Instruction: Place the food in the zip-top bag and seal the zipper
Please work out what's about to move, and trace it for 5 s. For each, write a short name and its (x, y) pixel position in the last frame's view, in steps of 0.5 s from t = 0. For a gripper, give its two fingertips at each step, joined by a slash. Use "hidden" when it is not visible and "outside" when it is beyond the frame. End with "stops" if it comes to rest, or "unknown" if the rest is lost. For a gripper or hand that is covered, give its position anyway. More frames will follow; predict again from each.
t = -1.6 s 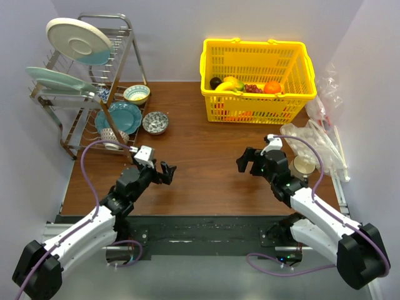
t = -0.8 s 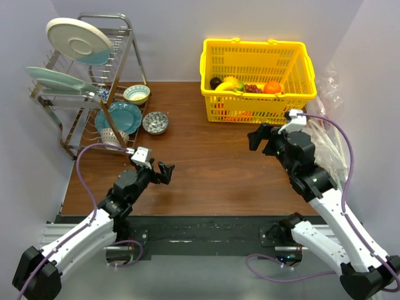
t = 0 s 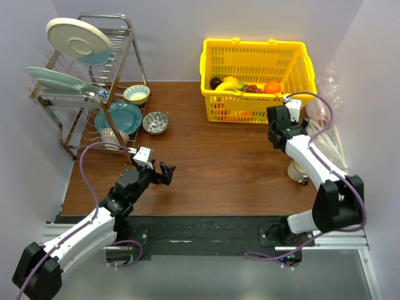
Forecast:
clear polka-dot zip-top bag: (314, 147) (276, 127) (238, 107) (223, 126) (208, 145) (192, 165) (192, 166) (193, 166) (196, 162) (183, 141) (182, 144)
robot's left gripper: (155, 160)/(174, 166) (155, 160)/(174, 166) (155, 159)/(173, 165) (153, 158)/(172, 163) (147, 157)/(167, 159) (141, 140)/(163, 139) (149, 154)/(168, 153) (158, 161)/(173, 159) (170, 157)/(170, 157) (174, 132)/(174, 132) (189, 164)/(189, 164)
robot's right gripper: (281, 134)/(302, 138) (302, 126)/(302, 126) (243, 103)/(243, 103) (237, 145)/(253, 146) (231, 162)/(243, 161) (221, 172)/(232, 171) (221, 173)/(233, 173) (220, 176)/(231, 175) (221, 175)/(232, 174) (214, 145)/(224, 145) (212, 155)/(221, 157)

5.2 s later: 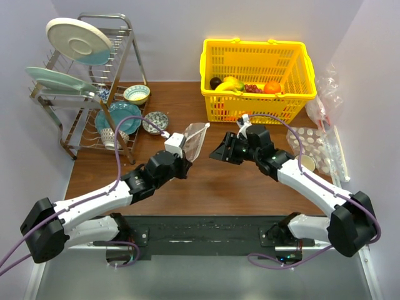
clear polka-dot zip-top bag: (186, 147) (188, 145) (185, 144) (183, 144) (189, 150) (190, 152) (190, 151) (183, 143) (175, 147) (187, 154) (180, 149)
robot's left gripper: (191, 163)/(191, 163) (192, 161)/(192, 161) (192, 162)/(192, 162) (190, 163)/(195, 164) (188, 142)/(198, 146) (188, 148)/(198, 154) (193, 149)/(193, 149) (168, 135)/(168, 135) (174, 146)/(174, 146) (180, 153)/(180, 153) (187, 145)/(187, 145)
robot's right gripper: (210, 156)/(218, 157) (195, 160)/(202, 161) (194, 155)/(201, 156) (198, 156)/(198, 156) (201, 156)/(201, 156) (201, 155)/(201, 155) (200, 153)/(200, 153) (203, 154)/(203, 154) (198, 155)/(200, 155) (217, 165)/(217, 165) (217, 161)/(219, 161)

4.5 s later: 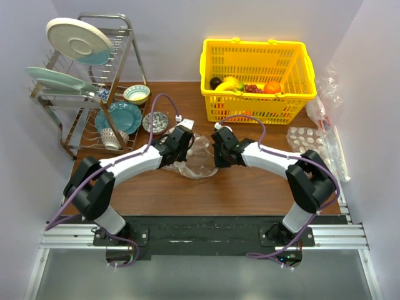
clear polka-dot zip-top bag: (188, 154) (180, 148) (171, 142) (168, 140) (172, 143) (176, 145) stops
bunch of yellow bananas: (226, 92) (226, 92) (226, 92) (226, 92) (226, 92) (226, 92) (225, 97) (225, 112) (223, 115) (223, 116) (223, 109)
yellow plastic basket: (258, 81) (258, 81) (258, 81) (258, 81) (258, 81) (258, 81) (257, 85) (255, 94) stops
yellow-green mango: (234, 84) (234, 84) (234, 84) (234, 84) (234, 84) (234, 84) (231, 87) (224, 100) (223, 103) (221, 103) hidden
dark round fruit: (216, 83) (216, 83) (216, 83) (216, 83) (216, 83) (216, 83) (213, 87) (209, 102) (208, 106) stops
bunch of red grapes: (253, 90) (253, 90) (253, 90) (253, 90) (253, 90) (253, 90) hidden (250, 106) hidden hidden (250, 106)
orange fruit: (272, 89) (272, 89) (272, 89) (272, 89) (272, 89) (272, 89) hidden hidden hidden (264, 97) hidden
robot's left gripper: (180, 153)/(180, 153) (188, 143)/(188, 143) (175, 133)/(175, 133) (161, 133)/(161, 133) (168, 139)/(168, 139) (173, 140)/(173, 140) stops
robot's right gripper: (218, 165)/(218, 165) (216, 161)/(219, 160) (199, 157)/(206, 156) (184, 158)/(192, 157) (195, 139)/(208, 135) (234, 65)/(250, 66) (239, 93)/(251, 93) (239, 108)/(253, 108) (215, 104)/(231, 110) (214, 107)/(225, 114) (219, 100)/(225, 103)

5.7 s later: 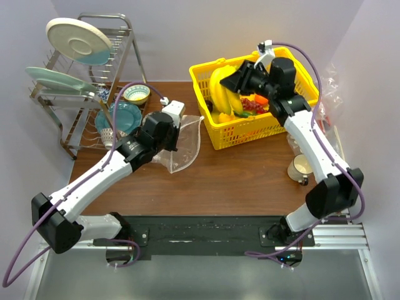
clear polka-dot zip-top bag: (178, 144) (183, 143) (180, 148) (183, 152) (187, 153) (192, 152) (196, 150) (195, 147) (189, 148) (189, 152) (188, 151)
bunch of yellow bananas: (224, 91) (220, 108) (209, 132) (203, 139) (201, 142) (201, 145) (197, 152) (189, 157) (184, 156) stops
robot's left gripper: (177, 138)/(177, 138) (181, 137)/(181, 137) (181, 140)/(181, 140) (186, 146)/(186, 146) (195, 145)/(195, 145) (196, 141)/(196, 141) (193, 138)/(193, 138) (185, 133)/(185, 133) (175, 132)/(175, 132) (176, 134)/(176, 134) (177, 135)/(177, 135)
robot's right gripper: (222, 81)/(227, 82) (218, 110)/(221, 108) (207, 126)/(210, 127) (200, 128)/(205, 131) (206, 117)/(211, 121) (202, 116)/(215, 122) (212, 128)/(225, 127) (218, 115)/(240, 111) (221, 93)/(243, 92) (219, 106)/(239, 106) (220, 121)/(236, 120)

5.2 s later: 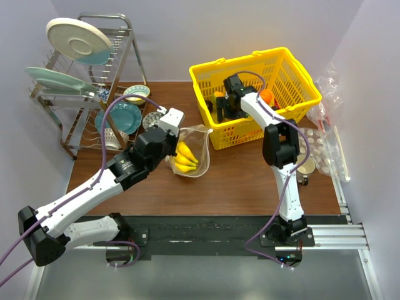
yellow pear: (226, 118) (227, 110) (222, 113) (217, 118) (217, 118) (217, 118) (218, 110) (218, 94) (215, 108) (215, 132) (198, 144)
robot's right gripper: (221, 122)/(236, 121) (225, 99)/(240, 97) (223, 103)/(237, 101) (220, 100)/(239, 98) (213, 116)/(231, 114) (209, 125)/(224, 124) (211, 120)/(223, 119) (216, 101)/(230, 100) (226, 104)/(241, 101) (218, 143)/(231, 135) (202, 157)/(214, 150)

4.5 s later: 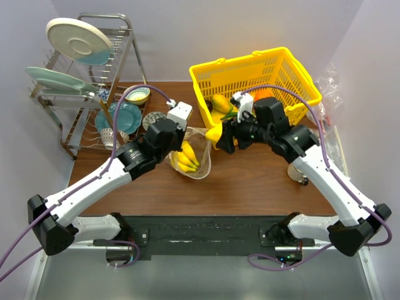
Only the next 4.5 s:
yellow pear: (215, 134) (197, 145) (191, 139) (185, 141) (179, 149) (176, 151) (176, 152) (176, 155) stops
robot's left gripper: (182, 132)/(182, 132) (184, 133)/(184, 133) (186, 133)/(186, 133) (186, 130)/(186, 130) (179, 129)/(179, 129) (178, 128)/(178, 128) (176, 127)/(176, 127) (177, 131)/(177, 131) (179, 133)/(179, 133) (180, 133)/(180, 133)
robot's right gripper: (217, 144)/(230, 136) (201, 156)/(213, 149) (192, 147)/(206, 143) (187, 144)/(201, 141) (191, 144)/(206, 140) (210, 157)/(224, 153) (214, 143)/(228, 139) (215, 88)/(235, 85) (221, 115)/(241, 111) (221, 135)/(237, 131)

